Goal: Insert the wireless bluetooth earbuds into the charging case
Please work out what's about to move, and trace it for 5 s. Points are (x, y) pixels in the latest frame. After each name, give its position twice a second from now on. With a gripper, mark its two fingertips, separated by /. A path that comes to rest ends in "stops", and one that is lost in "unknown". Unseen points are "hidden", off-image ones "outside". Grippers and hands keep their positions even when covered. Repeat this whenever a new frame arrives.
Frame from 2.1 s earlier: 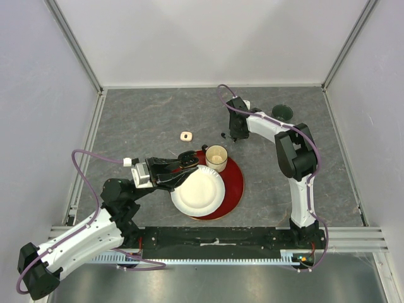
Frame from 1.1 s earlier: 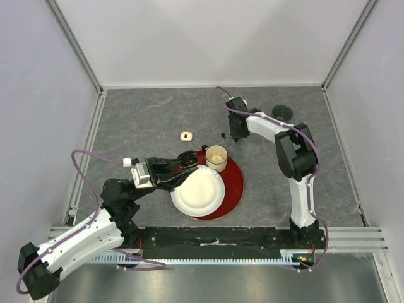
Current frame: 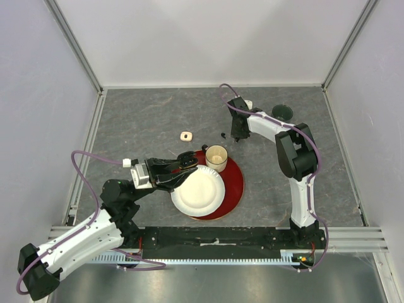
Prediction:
black charging case: (187, 160) (189, 158) (190, 155) (190, 151) stops
black earbud: (237, 140) (238, 131) (238, 123) (231, 122) (216, 131) (199, 147) (194, 152) stops
robot's left gripper: (195, 160)/(197, 166) (197, 160)/(199, 166) (195, 155)/(198, 161) (196, 152)/(199, 157) stops
robot's right gripper: (236, 137)/(240, 138) (240, 140)/(240, 140) (241, 115)/(242, 115) (236, 114)/(237, 114) (217, 125)/(218, 124) (197, 144)/(198, 143) (195, 147)/(196, 146) stops

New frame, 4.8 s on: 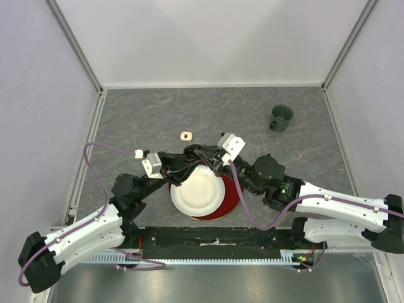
black charging case: (193, 152) (192, 152) (191, 151) (189, 150) (188, 149) (185, 147) (180, 148) (174, 151) (173, 151) (174, 149) (176, 149)
black earbud: (194, 153) (194, 152) (193, 152) (192, 151) (190, 150) (188, 149) (184, 150) (178, 152) (177, 152) (178, 151) (180, 150)
robot's left gripper: (198, 153)/(201, 158) (197, 152)/(201, 158) (197, 152)/(200, 158) (195, 151)/(199, 156) (193, 150)/(197, 155) (191, 147)/(195, 152) (187, 147)/(191, 152) (180, 150)/(184, 155) (180, 149)/(184, 155) (181, 148)/(185, 153) (184, 148)/(188, 153)
robot's right gripper: (196, 148)/(197, 147) (195, 148)/(196, 147) (195, 148)/(195, 147) (194, 147)/(195, 146) (192, 148)/(193, 147) (186, 156)/(201, 141) (207, 126)/(233, 117) (235, 107)/(257, 112) (224, 123)/(240, 127) (219, 129)/(230, 129) (219, 134)/(229, 133)

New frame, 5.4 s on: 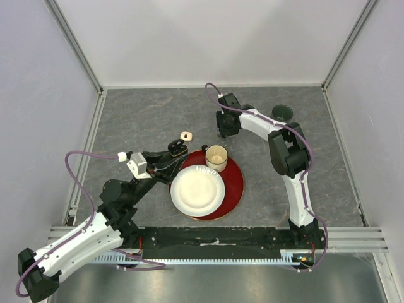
black earbud: (223, 135) (224, 135) (234, 142) (247, 153) (257, 165) (257, 165) (257, 165) (257, 165) (257, 165) (257, 165) (252, 152)
robot's right gripper: (220, 135)/(228, 135) (222, 135)/(228, 135) (228, 136)/(231, 136) (255, 159)/(258, 159) (254, 161)/(262, 162) (253, 162)/(261, 162) (255, 162)/(261, 162) (255, 161)/(260, 161) (255, 162)/(260, 162) (256, 162)/(259, 162) (251, 155)/(254, 155)

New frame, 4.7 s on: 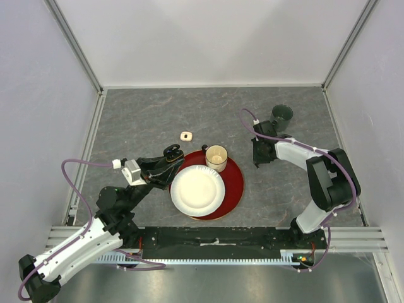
black charging case: (174, 153) (176, 152) (182, 150) (190, 147) stops
black earbud: (177, 154) (180, 153) (186, 152) (194, 148) (194, 148) hidden hidden hidden hidden hidden hidden
black earbud: (257, 165) (249, 145) (237, 122) (218, 125) (198, 138) (188, 145) (186, 148) stops
robot's left gripper: (180, 153)/(184, 158) (183, 152)/(186, 157) (189, 151)/(193, 155) (195, 148)/(199, 152) stops
robot's right gripper: (255, 162)/(258, 162) (249, 141)/(251, 142) (239, 116)/(241, 115) (219, 120)/(220, 119) (197, 136)/(199, 134) (188, 141)/(190, 139) (186, 144)/(188, 143) stops

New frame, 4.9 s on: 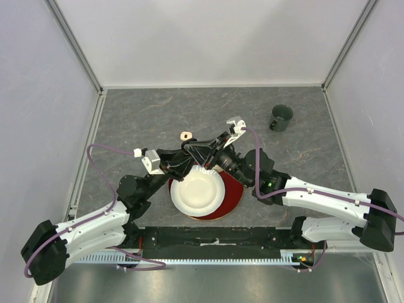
black charging case: (191, 146) (190, 146) (190, 146) (190, 146) (189, 146) (189, 145) (190, 147) (192, 155) (195, 161) stops
black earbud: (186, 148) (186, 148) (186, 148) (186, 148) (186, 148) (186, 148) (187, 150) (189, 158) hidden hidden hidden
robot's left gripper: (196, 147)/(200, 152) (196, 147)/(200, 152) (196, 147)/(200, 152) (196, 147)/(200, 151) (195, 146)/(199, 151) (196, 146)/(199, 151) (197, 148)/(200, 152) (197, 155)/(200, 160) (201, 161)/(203, 167) stops
robot's right gripper: (187, 144)/(189, 143) (187, 145)/(189, 144) (187, 145)/(189, 144) (186, 146)/(189, 144) (187, 146)/(190, 144) (188, 146)/(191, 144) (194, 140)/(205, 133) (196, 128)/(217, 121) (189, 141)/(207, 132) (187, 144)/(205, 135) (186, 146)/(203, 137)

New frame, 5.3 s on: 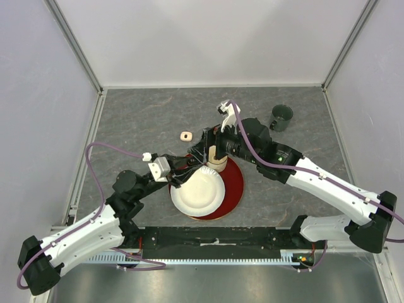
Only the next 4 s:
black charging case: (195, 160) (183, 146) (176, 137) (178, 142) (177, 144) (177, 146) stops
robot's left gripper: (199, 157)/(202, 163) (190, 144)/(195, 148) (179, 143)/(182, 142) (178, 145)/(181, 143) (181, 147)/(184, 145) (180, 148)/(182, 145) (170, 151)/(179, 143) (145, 141)/(159, 134) (139, 146)/(155, 140)
robot's right gripper: (189, 149)/(206, 140) (207, 134)/(228, 130) (216, 135)/(237, 133) (217, 138)/(238, 136) (218, 138)/(239, 136) (219, 138)/(239, 136) (220, 138)/(241, 136) (261, 130)/(281, 137) (289, 151)/(308, 161)

